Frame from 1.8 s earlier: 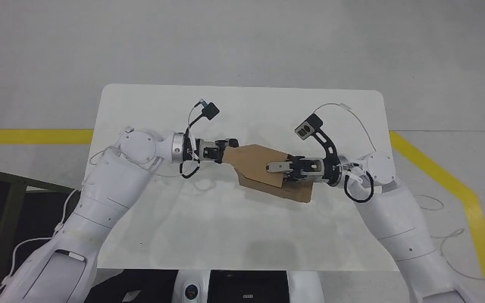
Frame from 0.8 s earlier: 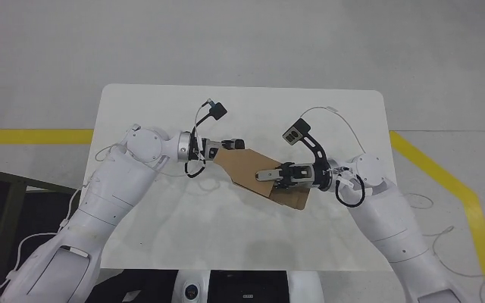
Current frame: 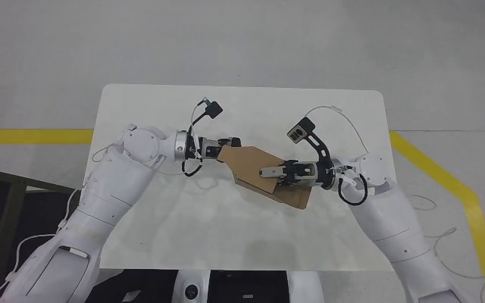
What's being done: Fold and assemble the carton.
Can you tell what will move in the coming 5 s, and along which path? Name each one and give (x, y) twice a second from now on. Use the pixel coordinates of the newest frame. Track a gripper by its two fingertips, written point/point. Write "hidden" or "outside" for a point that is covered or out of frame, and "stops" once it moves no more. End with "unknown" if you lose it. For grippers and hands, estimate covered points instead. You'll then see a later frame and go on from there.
brown cardboard carton: (268, 177) (280, 167) (275, 170) (272, 172) (276, 170) (275, 174) stops
left gripper: (250, 155)/(241, 142) (234, 154)/(225, 141) (243, 158)/(234, 144) (249, 161)/(239, 147) (241, 155)/(232, 141) (238, 157)/(229, 142) (237, 158)/(228, 144) (241, 160)/(232, 147) (244, 163)/(236, 148) (247, 164)/(239, 150) (249, 165)/(241, 152)
right gripper: (259, 173)/(261, 175) (274, 161)/(276, 164) (268, 164)/(269, 167) (264, 166)/(265, 168) (269, 163)/(271, 165) (265, 167)/(267, 169) (262, 170)/(263, 172) (260, 170)/(261, 173) (263, 167)/(265, 170) stops

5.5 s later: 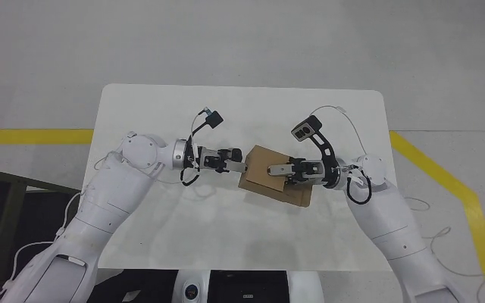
brown cardboard carton: (275, 176) (274, 176) (273, 177) (274, 178) (275, 181) (274, 182) (273, 182) (272, 187) (261, 190) (257, 188) (256, 186)
left gripper: (249, 168)/(241, 154) (252, 169)/(245, 154) (253, 169)/(247, 154) (248, 166)/(241, 151) (240, 165)/(231, 149) (242, 171)/(233, 153) (246, 172)/(236, 154) (232, 167)/(221, 140) (217, 161)/(202, 130) (215, 164)/(198, 126) (217, 170)/(198, 126)
right gripper: (268, 170)/(269, 173) (267, 170)/(268, 173) (266, 171)/(267, 174) (266, 173)/(267, 175) (265, 176)/(266, 178) (262, 178)/(264, 180) (261, 177)/(262, 180) (256, 184)/(258, 186) (244, 187)/(246, 189) (258, 181)/(257, 189) (275, 176)/(273, 189)

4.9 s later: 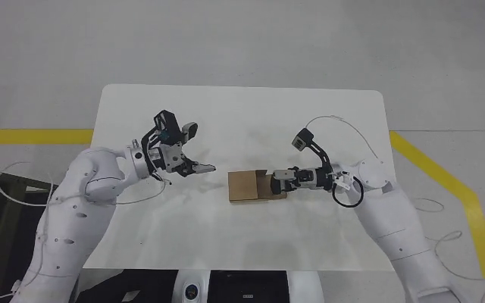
left gripper: (216, 168)/(197, 124) (221, 177)/(203, 132) (226, 186)/(208, 139) (232, 208)/(223, 162) (236, 213)/(230, 166) (237, 205)/(233, 160) (237, 198)/(234, 153) (233, 193)/(229, 148) (234, 198)/(234, 153) (233, 198)/(235, 154) (234, 196)/(239, 152)
right gripper: (274, 174)/(271, 188) (282, 181)/(280, 194) (291, 189)/(289, 199) (290, 188)/(288, 199) (291, 187)/(288, 199) (291, 186)/(289, 199) (291, 185)/(289, 199) (286, 185)/(285, 199) (277, 196)/(277, 200) (270, 206)/(271, 208) (258, 222)/(259, 224)

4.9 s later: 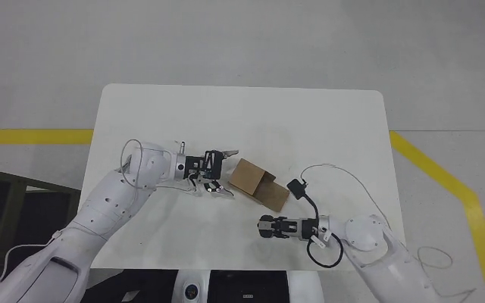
brown cardboard carton: (258, 185) (258, 186) (258, 194) (258, 193) (259, 191) (262, 184) (263, 184) (264, 185) (265, 188) (264, 191) (265, 193)
left gripper: (234, 195)/(239, 151) (237, 201)/(244, 157) (239, 204)/(247, 160) (237, 200)/(244, 156) (237, 199)/(243, 155) (238, 201)/(244, 157) (242, 202)/(244, 158) (246, 204)/(246, 160) (250, 206)/(250, 162) stops
right gripper: (258, 225)/(258, 226) (261, 205)/(262, 207) (258, 198)/(259, 200) (265, 217)/(266, 218) (253, 220)/(253, 222) (259, 206)/(260, 208) (271, 203)/(271, 205) (274, 195)/(275, 197) (272, 190)/(273, 192) (264, 189)/(265, 191) (264, 188)/(264, 191)

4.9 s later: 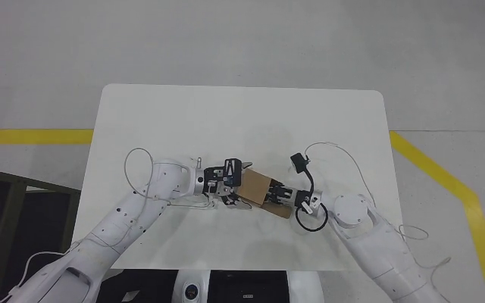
right gripper: (260, 189)/(261, 191) (274, 188)/(275, 190) (281, 185)/(281, 188) (271, 186)/(272, 188) (263, 189)/(263, 191) (272, 188)/(273, 191) (285, 194)/(286, 197) (278, 196)/(278, 198) (270, 193)/(271, 196) (263, 192)/(263, 194) (257, 192)/(258, 194)

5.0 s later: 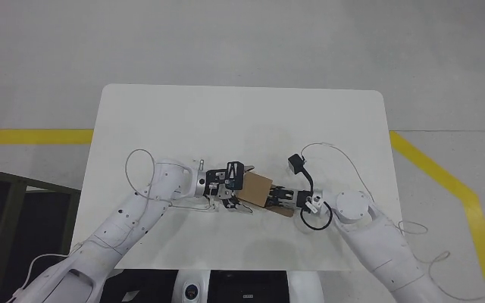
right gripper: (257, 192)/(258, 194) (268, 199)/(269, 201) (275, 205)/(276, 207) (277, 209)/(277, 212) (278, 214)/(279, 216) (275, 205)/(276, 207) (266, 194)/(267, 196) (260, 190)/(260, 193) (261, 188)/(262, 190) (281, 186)/(282, 189) (297, 198)/(302, 204)

